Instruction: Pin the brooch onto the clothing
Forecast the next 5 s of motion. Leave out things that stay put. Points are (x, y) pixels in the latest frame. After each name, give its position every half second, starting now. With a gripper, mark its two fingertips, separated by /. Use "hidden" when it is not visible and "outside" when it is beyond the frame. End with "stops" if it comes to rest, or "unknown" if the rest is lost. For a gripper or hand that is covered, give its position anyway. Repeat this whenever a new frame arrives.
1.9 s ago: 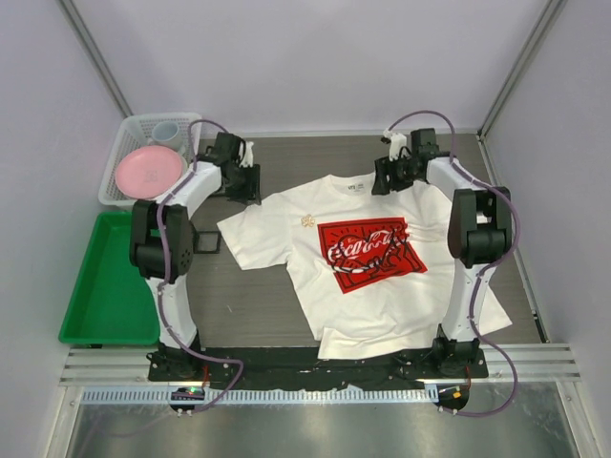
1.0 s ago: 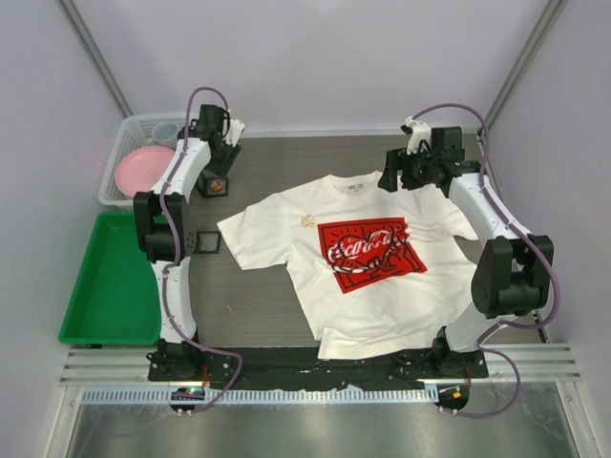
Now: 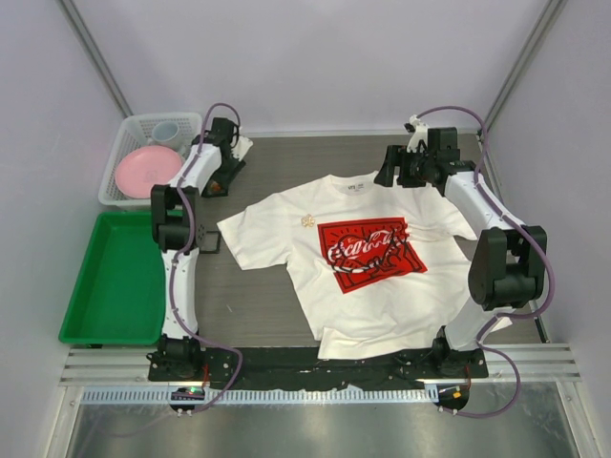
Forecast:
round brooch: (217, 186) (217, 186) (217, 185) (219, 177) (220, 170) (241, 149) (308, 204) (319, 213) (323, 220) (324, 216) (323, 204)
robot's left gripper: (211, 179)/(224, 188) (212, 179)/(224, 188) (215, 182)/(223, 187) (217, 181)/(219, 182) (216, 175)/(216, 176) (243, 146)/(243, 146) (306, 198)/(306, 199) (316, 207)/(316, 207) (319, 214)/(319, 214) (317, 208)/(320, 215) (315, 198)/(321, 203)
robot's right gripper: (377, 181)/(398, 181) (376, 182)/(397, 182) (376, 181)/(396, 181) (376, 182)/(395, 182) (375, 182)/(394, 182) (368, 182)/(384, 176) (348, 192)/(356, 171) (328, 212)/(331, 198) (325, 213)/(325, 209) (325, 209)/(326, 209) (324, 196)/(324, 196)

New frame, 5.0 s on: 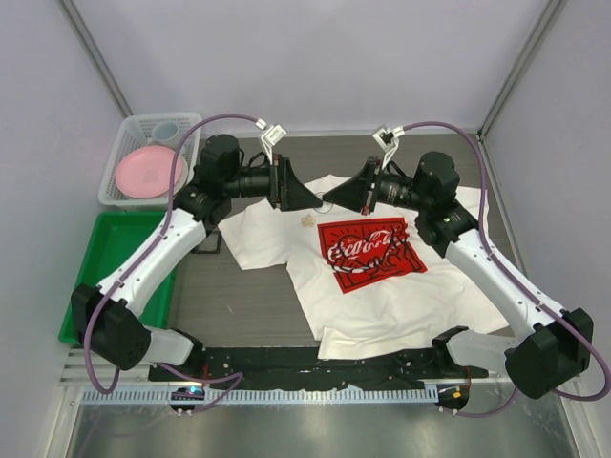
robot's left gripper: (316, 197)/(322, 201) (319, 193)/(324, 194) (321, 188)/(325, 188) (320, 191)/(323, 191) (319, 190)/(323, 189) (322, 190)/(325, 190) (316, 194)/(324, 196) (294, 197)/(301, 208) (310, 195)/(313, 207) (316, 194)/(316, 194) (312, 196)/(312, 196)
robot's right gripper: (325, 195)/(325, 195) (326, 188)/(326, 188) (327, 190)/(327, 190) (327, 190)/(327, 190) (328, 187)/(328, 187) (328, 187)/(328, 187) (329, 189)/(329, 189) (329, 188)/(329, 188) (325, 190)/(325, 190) (322, 188)/(322, 187) (327, 177)/(339, 166)

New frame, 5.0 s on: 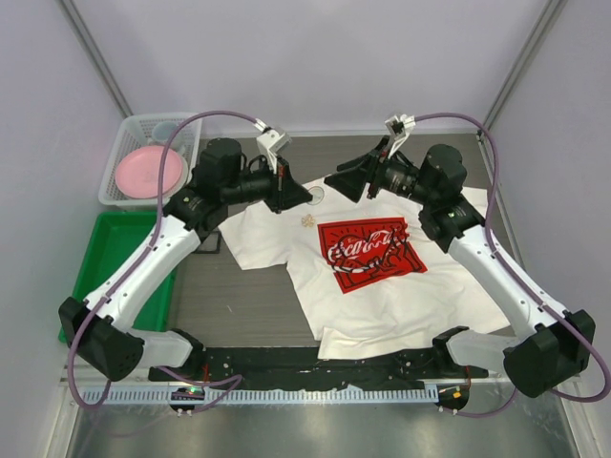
round brooch: (315, 196) (311, 195) (311, 196) (310, 197) (309, 198) (310, 199) (311, 200) (314, 202) (318, 209) (322, 211) (324, 212)
robot's left gripper: (312, 195)/(312, 196) (308, 196)/(308, 196) (310, 198)/(310, 198) (309, 198)/(309, 199) (307, 201)/(308, 201) (308, 203)/(309, 204) (309, 204)/(309, 205) (312, 204)/(313, 204) (316, 208)/(317, 208) (320, 210)/(320, 210) (322, 210)/(322, 211)
robot's right gripper: (327, 178)/(338, 166) (320, 188)/(331, 186) (313, 200)/(321, 200) (313, 199)/(317, 200) (317, 205)/(317, 205) (318, 206)/(318, 206) (320, 207)/(320, 207) (319, 206)/(320, 206) (320, 198)/(327, 193) (325, 204)/(329, 197) (328, 204)/(328, 204)

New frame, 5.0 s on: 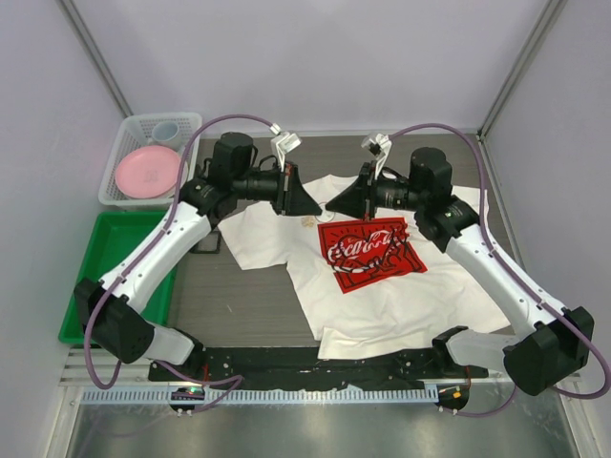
round brooch: (325, 212) (327, 209) (327, 210) (324, 216) (308, 228) (286, 235) (284, 223) (280, 223) (279, 229) (279, 234) (274, 238)
robot's left gripper: (322, 210)/(323, 211) (324, 206)/(325, 207) (325, 210)/(326, 211) (325, 214)/(325, 214) (303, 229)/(303, 229) (282, 239)/(283, 239) (282, 219)/(282, 218) (276, 219)/(277, 219) (287, 221)/(287, 221) (276, 232)/(277, 231) (270, 236)/(271, 236)
robot's right gripper: (328, 204)/(328, 204) (329, 200)/(329, 200) (328, 201)/(328, 201) (327, 203)/(329, 199) (360, 217)/(371, 208) (364, 288)/(369, 278) (336, 307)/(340, 299) (330, 293)/(336, 285) (359, 235)/(369, 229) (311, 225)/(322, 222) (298, 228)/(308, 226)

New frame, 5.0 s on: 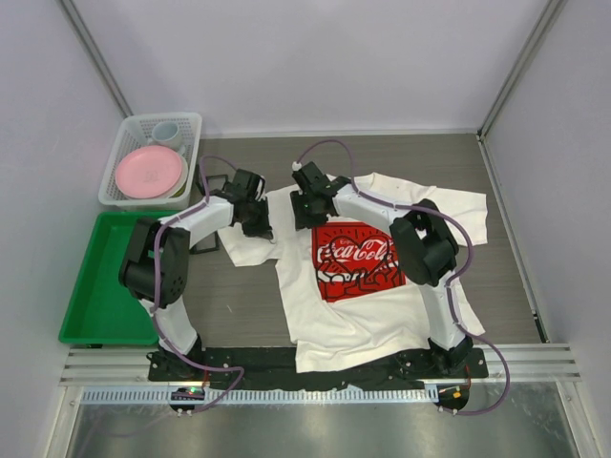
round brooch: (273, 239) (273, 239) (273, 239) (274, 238) (285, 236) (291, 235) (295, 234) (297, 234) (298, 233) (303, 229) (304, 228)
robot's left gripper: (270, 236)/(271, 236) (270, 236)/(270, 236) (269, 236)/(270, 236) (272, 235)/(273, 235) (284, 231)/(284, 230) (290, 232)/(291, 232) (293, 232)/(294, 232) (297, 231)/(298, 231) (297, 232)/(297, 231) (301, 227)/(301, 227) (302, 226)/(302, 225)
robot's right gripper: (298, 228)/(308, 226) (301, 230)/(308, 229) (300, 233)/(306, 232) (304, 231)/(304, 231) (303, 224)/(303, 224) (302, 225)/(302, 225) (301, 225)/(301, 225) (301, 225)/(301, 225) (297, 224)/(308, 223) (311, 218)/(321, 217) (318, 227)/(322, 226)

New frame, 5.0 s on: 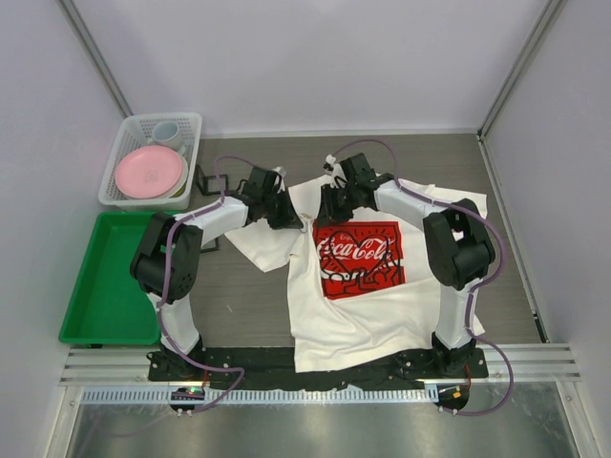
robot's right gripper: (317, 225)/(321, 225) (319, 220)/(322, 217) (316, 224)/(317, 220) (312, 225)/(313, 220) (311, 228)/(311, 223) (310, 228)/(311, 224) (310, 229)/(310, 225) (314, 231)/(315, 220) (320, 219)/(321, 210) (326, 225)/(327, 213) (329, 233)/(328, 218)

